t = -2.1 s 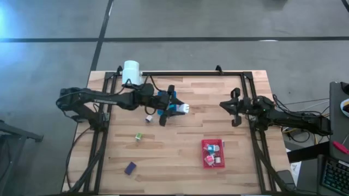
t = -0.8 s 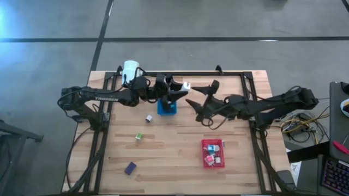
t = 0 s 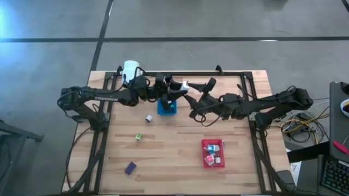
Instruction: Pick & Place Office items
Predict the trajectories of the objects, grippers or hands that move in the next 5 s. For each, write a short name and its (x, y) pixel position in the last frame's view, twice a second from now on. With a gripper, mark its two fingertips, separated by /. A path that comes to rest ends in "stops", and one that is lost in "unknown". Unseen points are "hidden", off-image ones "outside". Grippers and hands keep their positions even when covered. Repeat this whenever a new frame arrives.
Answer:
white box: (185, 87) (188, 90) (195, 95) (209, 103) (228, 109) (233, 113) (228, 116) (229, 116) (226, 116) (217, 122) hidden
left gripper: (183, 84)/(188, 92) (185, 89)/(186, 99) (178, 98)/(177, 108) (160, 109)/(159, 115) (149, 115)/(148, 116) (149, 113)/(149, 114) stops
right gripper: (188, 83)/(184, 95) (191, 86)/(187, 97) (197, 90)/(193, 101) (210, 97)/(208, 109) (228, 103)/(228, 115) (233, 107)/(233, 119) (229, 111)/(229, 122) (229, 111)/(229, 122) (227, 111)/(227, 121) (216, 117)/(217, 128) (211, 136)/(214, 146)

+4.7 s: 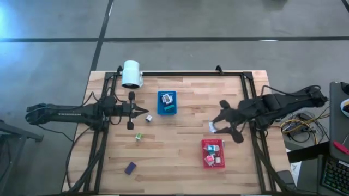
white box: (213, 127) hidden hidden hidden hidden (215, 160) stops
right gripper: (212, 122)/(214, 133) (210, 145)/(214, 154) (212, 154)/(218, 162) (211, 154)/(218, 163) (210, 152)/(219, 163) (208, 145)/(215, 156) (209, 135)/(214, 145) (213, 124)/(215, 130) (216, 113)/(216, 115) (221, 110)/(221, 113) (221, 109)/(221, 112)

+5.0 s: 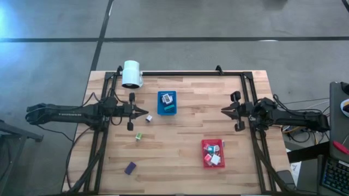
dark purple box: (130, 168) (130, 168) (130, 168) (130, 168) (130, 168) hidden hidden hidden hidden (156, 135) (153, 109)
left gripper: (149, 112)/(149, 113) (148, 115)/(148, 116) (145, 124)/(144, 127) (142, 135)/(139, 140) (138, 146)/(135, 152) (135, 157)/(129, 164) (133, 164)/(126, 172) (134, 163)/(129, 171) (142, 152)/(138, 160) (156, 131)/(156, 139) (153, 106)/(153, 114)

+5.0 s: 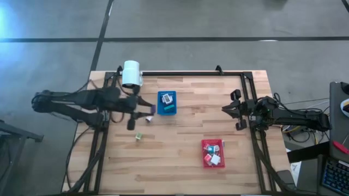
dark purple box: (153, 109) (142, 111) (136, 113) (136, 115) (138, 115) (140, 110) (144, 97) (160, 93) hidden hidden hidden
left gripper: (153, 106)/(153, 114) (142, 107)/(141, 115) (136, 109)/(135, 117) (136, 111)/(135, 119) (138, 111)/(137, 119) (140, 106)/(140, 114) (143, 93)/(145, 101) (159, 90)/(160, 98) (163, 94)/(163, 102) stops
right gripper: (222, 107)/(221, 110) (223, 105)/(222, 107) (219, 102)/(219, 104) stops

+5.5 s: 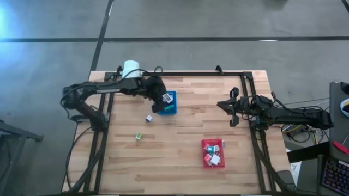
left gripper: (162, 95)/(162, 99) (157, 102)/(157, 103) (145, 105)/(145, 106) (143, 109)/(143, 110) (143, 111)/(143, 112) (143, 112)/(143, 113) (143, 112)/(143, 113) (143, 108)/(143, 110) (145, 109)/(145, 112) (148, 111)/(147, 118) (150, 114)/(147, 122)

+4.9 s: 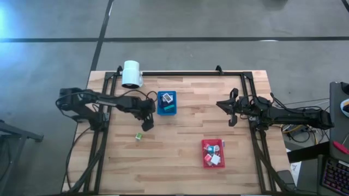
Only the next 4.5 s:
small white cube: hidden hidden hidden (147, 113) (140, 114) (138, 120) (137, 121) (136, 120) (138, 116) (150, 112)
left gripper: (149, 113)/(147, 122) (150, 115)/(148, 121) (151, 112)/(150, 119) (147, 109)/(147, 117) (140, 111)/(141, 119) (139, 117)/(140, 124) (138, 118)/(139, 125) (137, 117)/(138, 124) (139, 113)/(141, 121) (150, 109)/(153, 117)
right gripper: (216, 102)/(216, 104) (216, 102)/(216, 104) (216, 102)/(216, 104) (216, 102)/(216, 104) (216, 102)/(216, 104) (216, 102)/(216, 105) (216, 102)/(216, 105) (216, 106)/(215, 109) (216, 109)/(215, 111) (213, 109)/(213, 112)

